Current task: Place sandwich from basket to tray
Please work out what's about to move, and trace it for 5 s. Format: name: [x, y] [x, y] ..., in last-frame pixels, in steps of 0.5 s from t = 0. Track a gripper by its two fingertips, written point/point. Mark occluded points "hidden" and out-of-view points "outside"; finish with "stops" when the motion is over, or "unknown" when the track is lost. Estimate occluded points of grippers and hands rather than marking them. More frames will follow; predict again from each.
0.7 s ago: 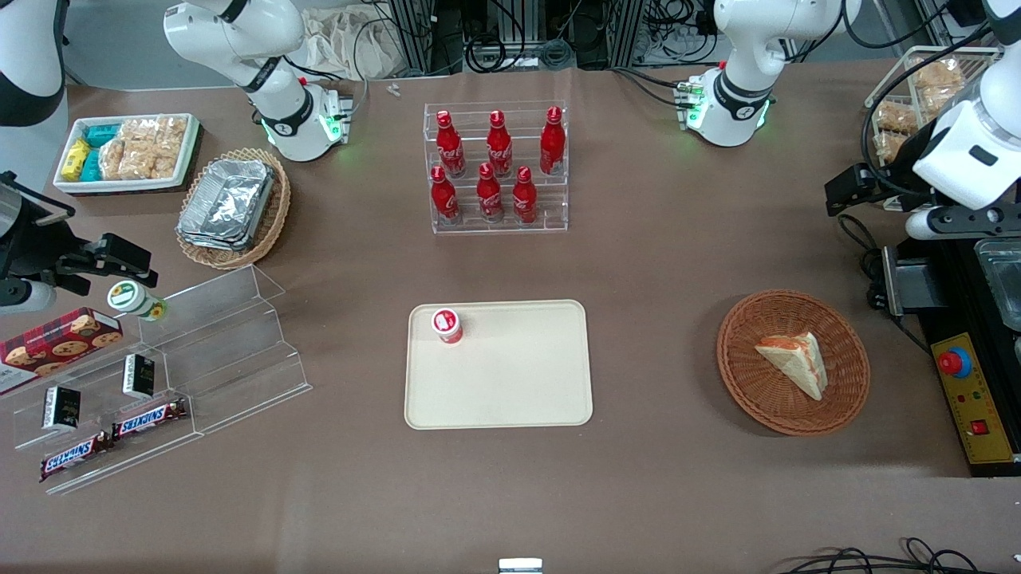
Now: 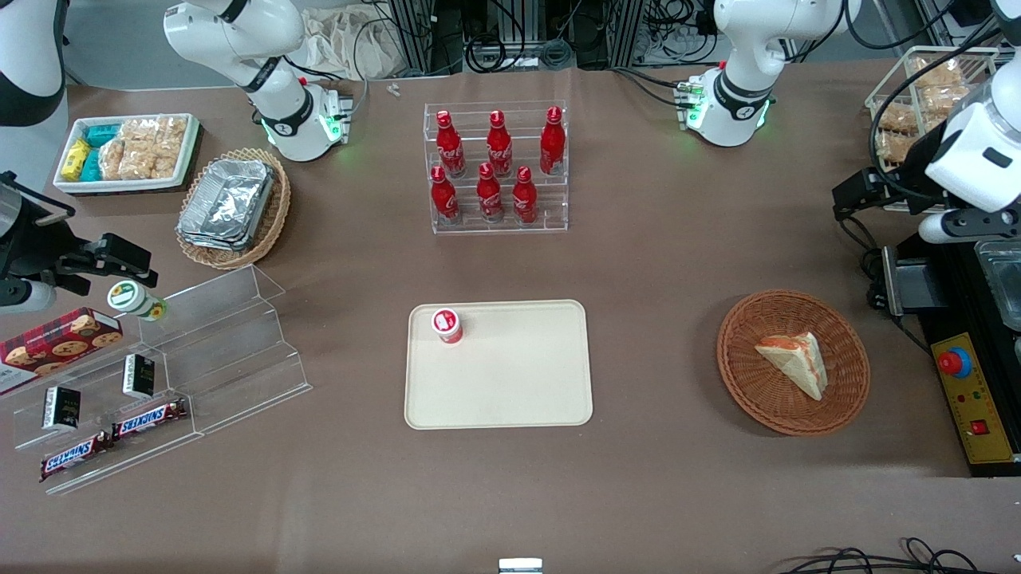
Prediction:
triangular sandwich: [796, 360] [796, 360] [796, 360] [796, 360] [796, 360] [796, 360] [799, 359] [799, 336] [737, 299] [612, 298] [562, 319]
gripper: [836, 218]/[902, 213] [888, 251]/[948, 235] [904, 300]/[944, 271] [851, 344]/[879, 311] [808, 362]/[834, 329] [796, 366]/[822, 334] [785, 362]/[796, 348] [805, 330]/[815, 320] [720, 276]/[731, 272] [589, 265]/[598, 265] [553, 299]/[562, 299]

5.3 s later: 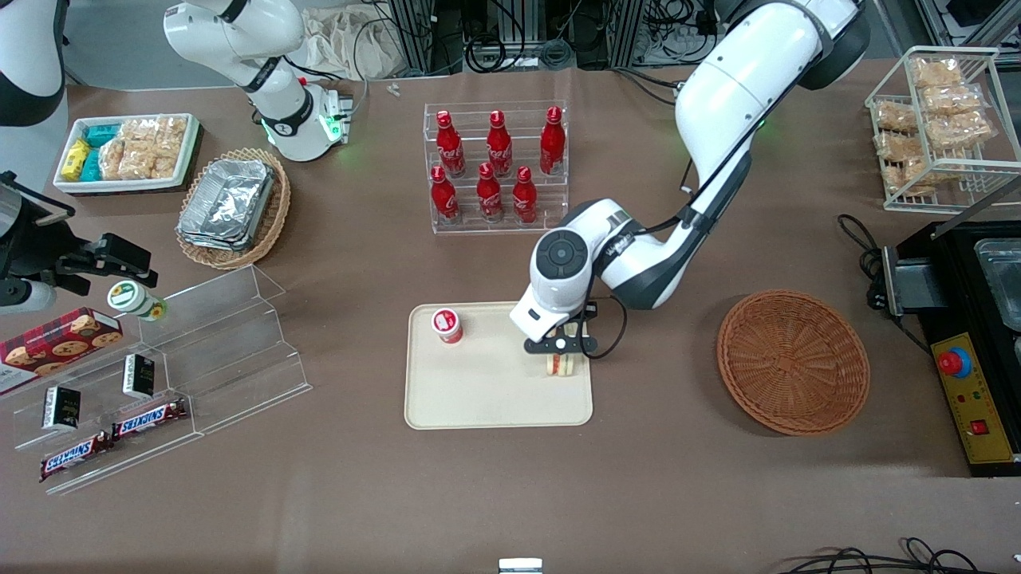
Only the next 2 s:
gripper: [556, 325]/[563, 325] [554, 339]/[581, 338] [567, 323]/[618, 315] [673, 281]/[733, 278] [787, 234]/[853, 234]

